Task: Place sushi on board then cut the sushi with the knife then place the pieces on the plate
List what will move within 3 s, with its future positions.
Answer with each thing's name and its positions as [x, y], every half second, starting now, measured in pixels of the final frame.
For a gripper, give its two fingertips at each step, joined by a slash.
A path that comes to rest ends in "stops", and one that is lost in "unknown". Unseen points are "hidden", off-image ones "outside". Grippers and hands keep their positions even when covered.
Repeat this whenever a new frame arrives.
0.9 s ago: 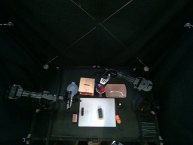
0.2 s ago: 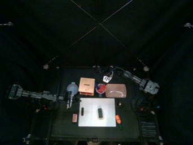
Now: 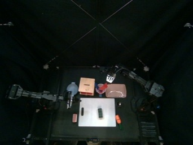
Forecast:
red plastic knife: [104, 86] [102, 93] [100, 101] [100, 102] [100, 104] [101, 106] [101, 107]
robot's left gripper: [81, 101]/[80, 101] [81, 100]/[81, 100] [81, 100]/[81, 100] [81, 100]/[81, 104] [86, 101]/[85, 108] [92, 104]/[91, 110] [94, 104]/[94, 111]
robot's right gripper: [107, 83]/[107, 83] [106, 90]/[106, 90] [105, 100]/[105, 99] [106, 105]/[106, 104] [106, 105]/[106, 104] [105, 106]/[105, 106] [106, 108]/[105, 107]

